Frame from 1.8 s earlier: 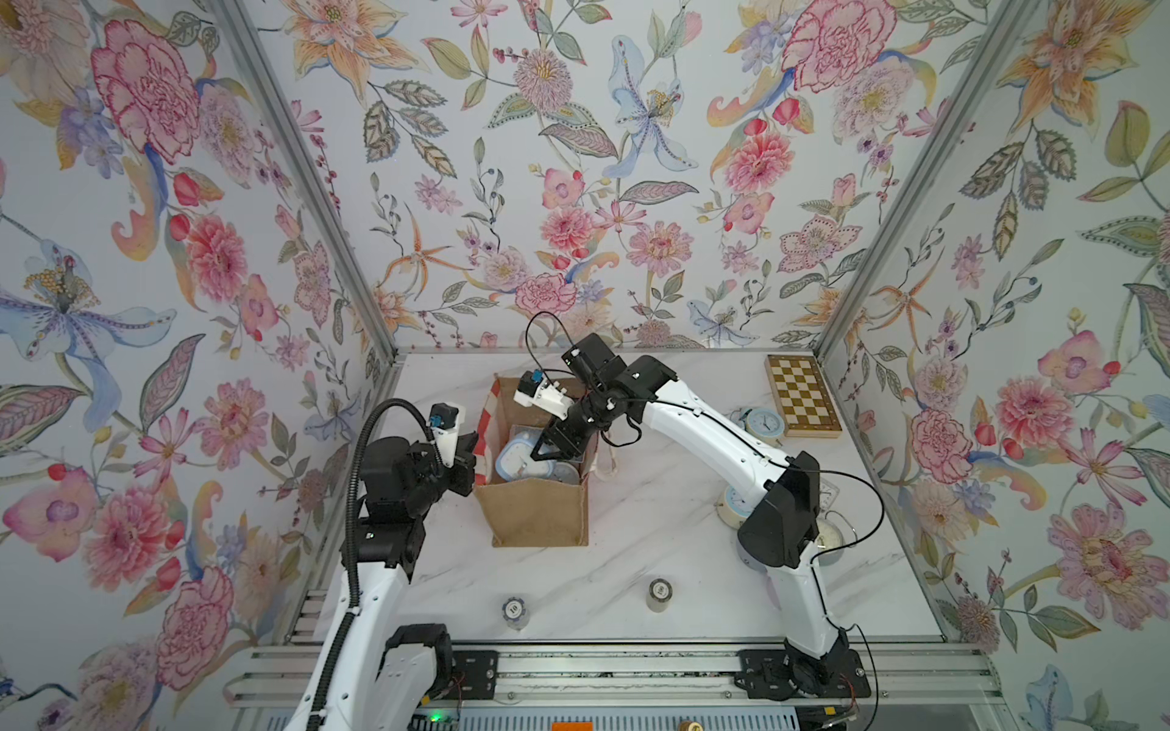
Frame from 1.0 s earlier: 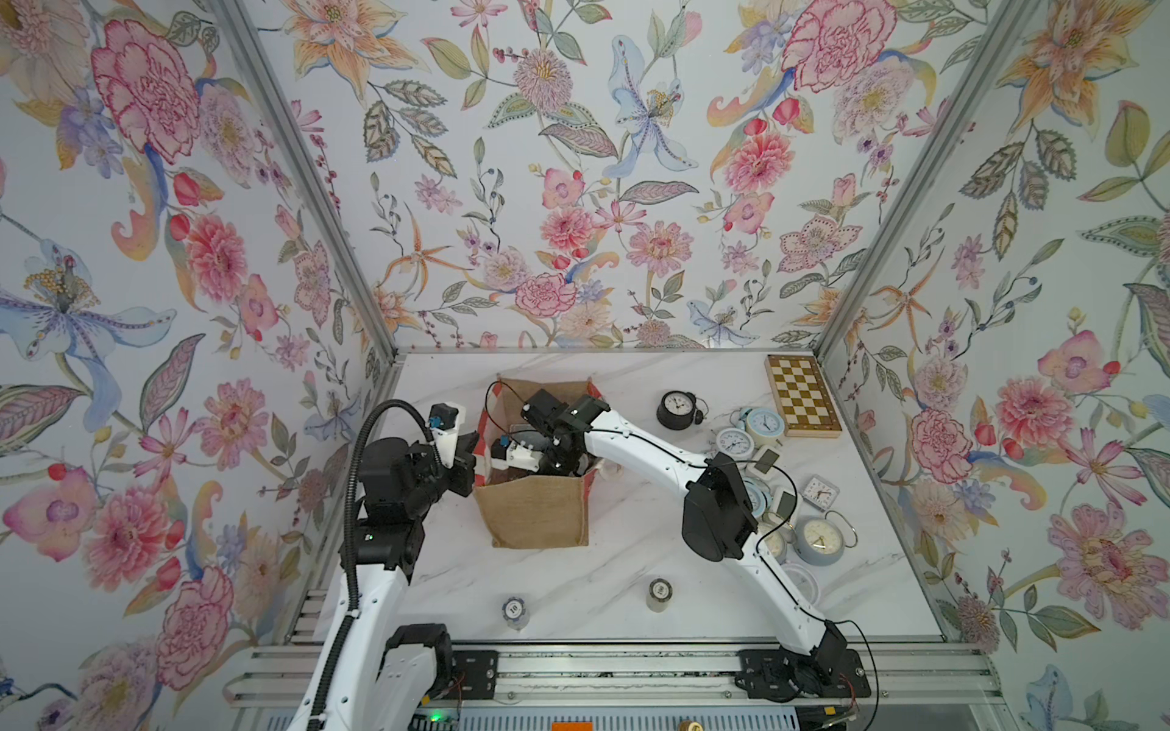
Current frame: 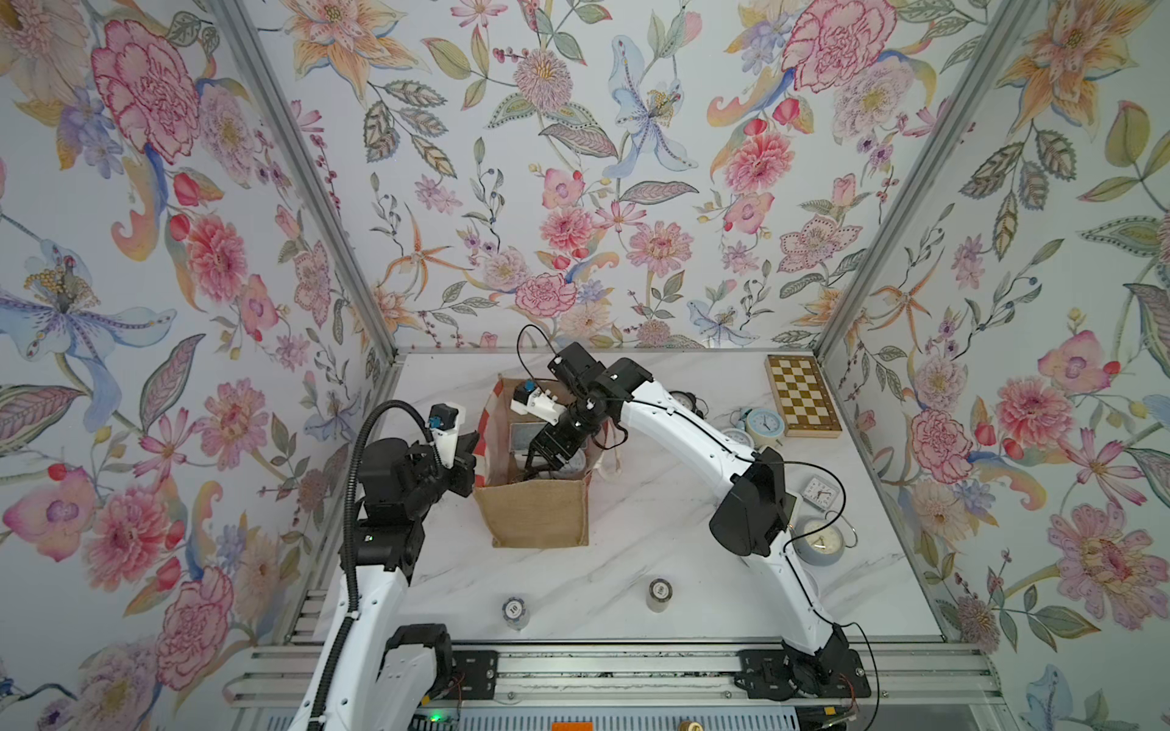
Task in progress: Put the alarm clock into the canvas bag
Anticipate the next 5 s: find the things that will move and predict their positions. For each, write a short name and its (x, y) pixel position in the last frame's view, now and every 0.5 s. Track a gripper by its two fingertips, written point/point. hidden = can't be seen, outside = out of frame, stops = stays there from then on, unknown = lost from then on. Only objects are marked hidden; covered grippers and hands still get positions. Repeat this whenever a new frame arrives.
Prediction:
black twin-bell alarm clock: (680, 409) (680, 409) (680, 409) (680, 409) (680, 409) (680, 409) (681, 411) (669, 394) (624, 389) (568, 407) (553, 459)
robot's right gripper: (527, 470)/(546, 448) (560, 436)/(584, 415) (642, 397)/(675, 388) (664, 399)/(700, 395) (659, 401)/(696, 397) (661, 404)/(694, 401) (663, 404)/(694, 401) (662, 384)/(696, 380) (609, 386)/(644, 372) (544, 405)/(578, 381) (526, 477)/(554, 452)

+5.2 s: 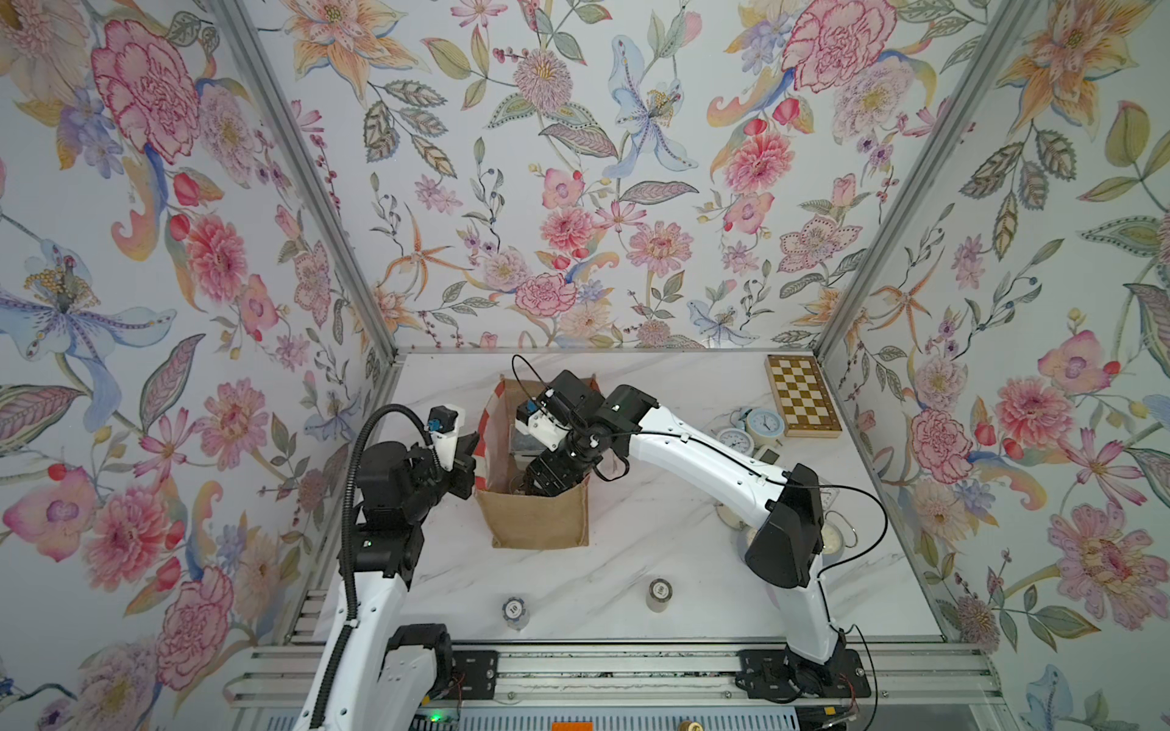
robot's left gripper: (476, 437)/(477, 437) (476, 436)/(476, 436) (473, 434)/(479, 437) (461, 409)/(481, 415) (474, 398)/(494, 403) (481, 403)/(502, 410) (482, 400)/(505, 409) (476, 404)/(502, 412) (484, 408)/(488, 409) stops
robot's right gripper: (531, 490)/(559, 465) (530, 518)/(555, 493) (532, 520)/(560, 490) (536, 497)/(569, 463) (560, 466)/(597, 433) (624, 433)/(669, 413) (643, 425)/(691, 411) (644, 422)/(692, 409) (670, 422)/(720, 413) (713, 467)/(762, 470) (725, 480)/(771, 498)

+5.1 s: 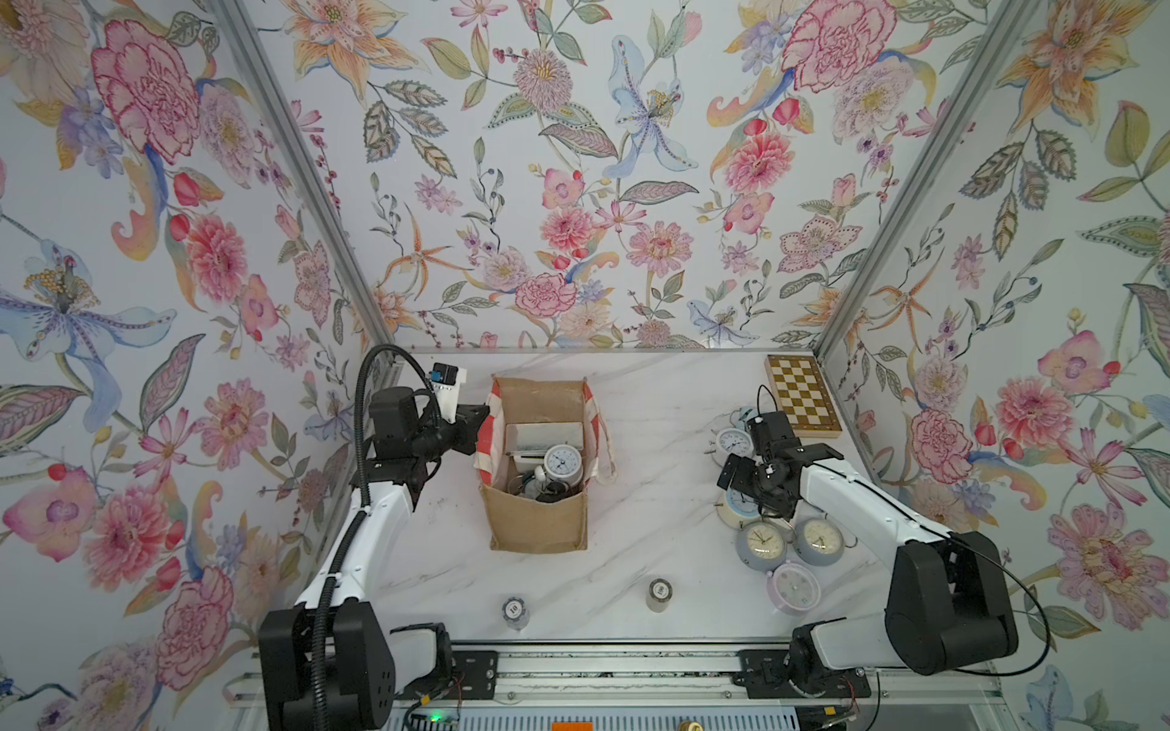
blue alarm clock with cream bells: (742, 501) (742, 501) (740, 501) (732, 475) (683, 427) (598, 418) (536, 460) (543, 488) stops
robot's right gripper: (725, 482)/(769, 503) (723, 483)/(767, 505) (724, 490)/(763, 507) (720, 461)/(758, 478) (669, 408)/(708, 413) (569, 409)/(606, 393) (517, 475)/(548, 450) (536, 515)/(564, 489) (534, 512)/(563, 485) (535, 513)/(570, 482) (541, 482)/(578, 450)

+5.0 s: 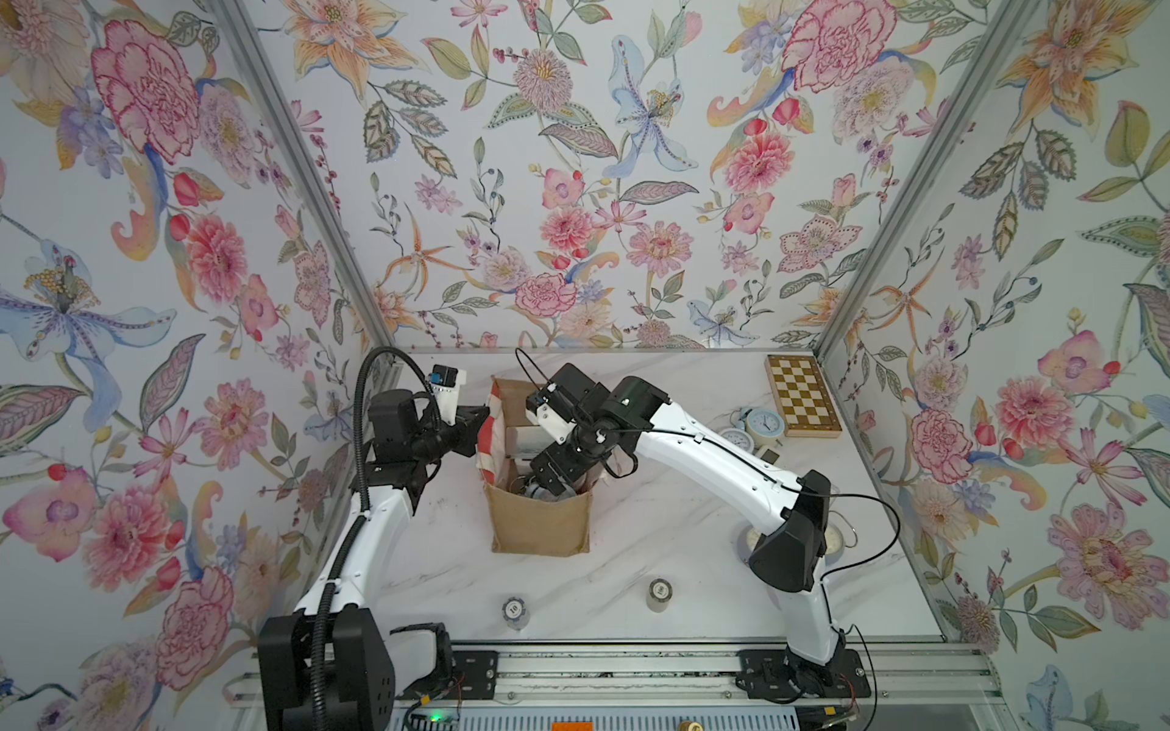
white twin-bell alarm clock: (733, 446) (733, 446) (733, 446) (733, 446) (733, 446) (733, 446) (732, 446) (730, 444) (728, 439) (676, 405) (607, 395)
robot's right gripper: (541, 482)/(578, 451) (583, 421)/(626, 397) (684, 409)/(732, 404) (723, 420)/(769, 429) (717, 432)/(760, 443) (715, 438)/(755, 448) (713, 438)/(752, 447) (714, 440)/(751, 448) (708, 429)/(744, 437) (665, 383)/(702, 389) (595, 388)/(628, 387)

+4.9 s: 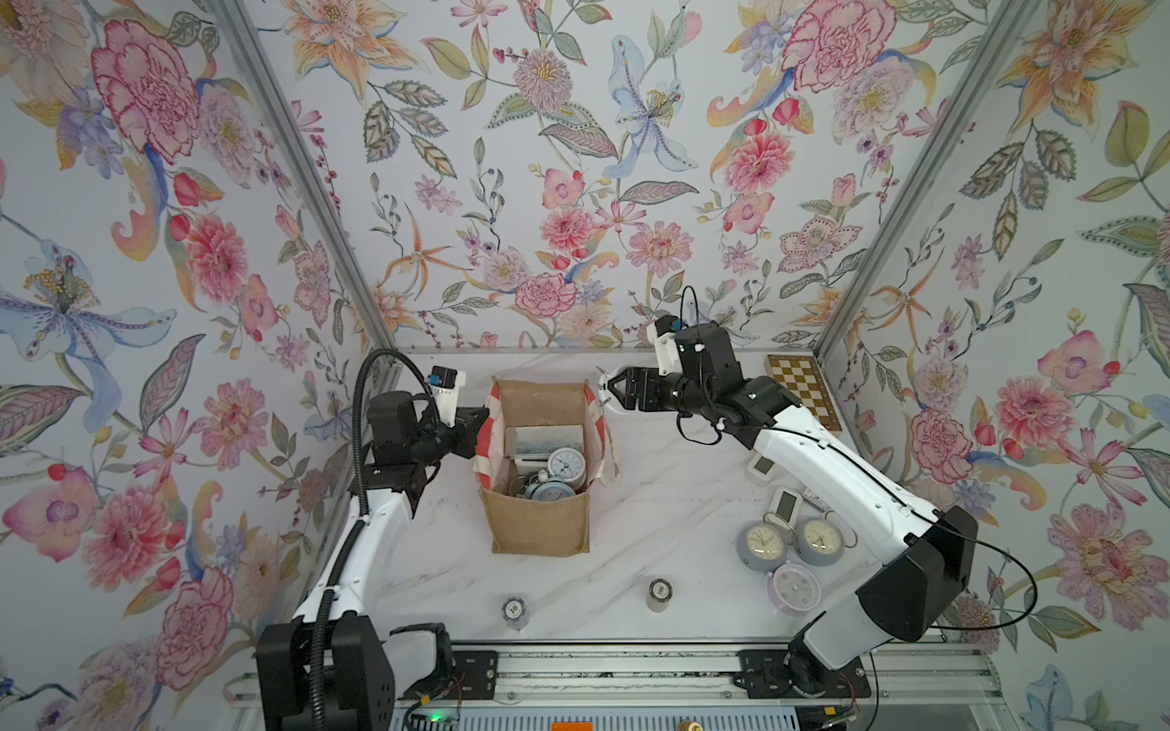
white twin-bell alarm clock: (623, 389) (543, 418) (532, 444) (522, 470) (516, 487) stops
robot's right gripper: (610, 384)/(644, 385) (535, 418)/(566, 410) (502, 479)/(531, 470) (494, 493)/(522, 484) (504, 505)/(533, 483) (514, 527)/(541, 485) (510, 524)/(538, 482) (525, 478)/(559, 439) (577, 414)/(621, 383) (695, 398)/(743, 390) (756, 405)/(801, 416)

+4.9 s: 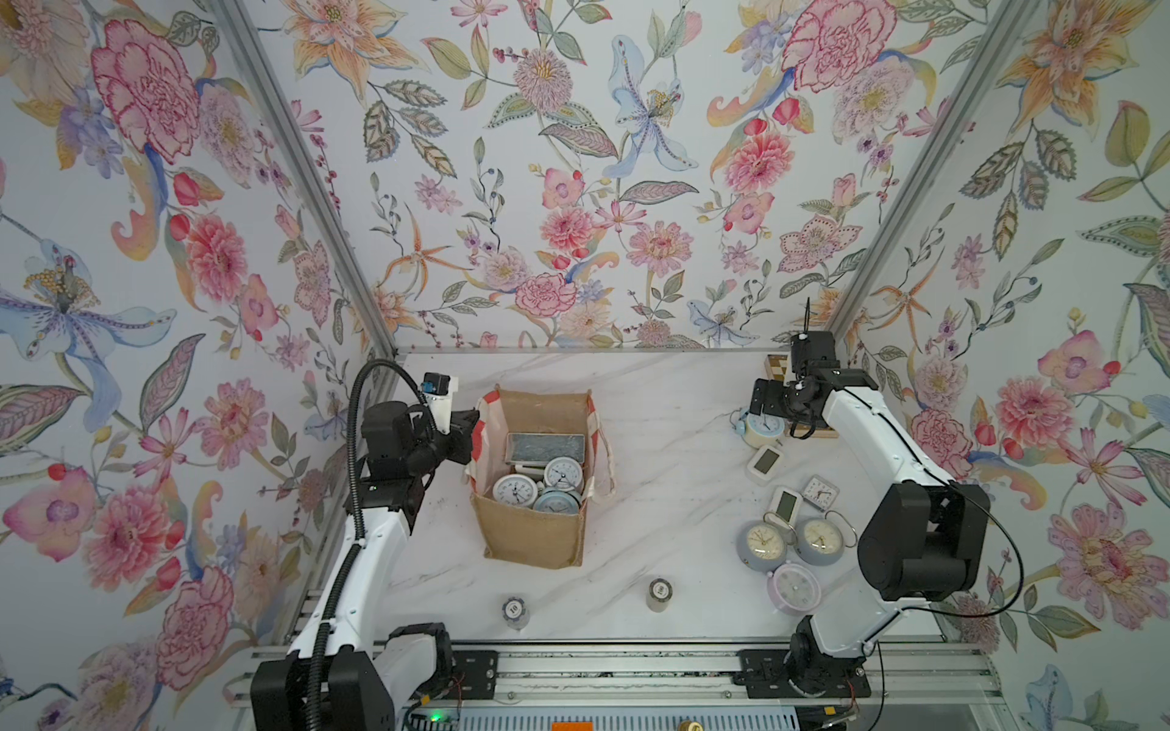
light blue twin-bell alarm clock: (760, 426) (760, 426) (760, 426) (760, 426) (760, 422) (754, 402) (730, 379) (715, 372) (697, 364) (610, 374) (550, 405)
robot's left gripper: (475, 413)/(476, 413) (475, 413)/(476, 413) (475, 413)/(476, 414) (475, 413)/(476, 414) (475, 414)/(476, 414) (472, 408)/(481, 411) (474, 407)/(493, 413) (457, 397)/(488, 407) (469, 408)/(489, 414) (479, 411)/(484, 413) (481, 412)/(482, 412)
robot's right gripper: (755, 404)/(801, 413) (747, 416)/(789, 428) (750, 417)/(787, 430) (747, 419)/(785, 432) (748, 419)/(782, 430) (746, 396)/(782, 407) (721, 374)/(759, 382) (707, 365)/(747, 370) (691, 359)/(733, 362) (607, 370)/(648, 360) (532, 408)/(569, 388)

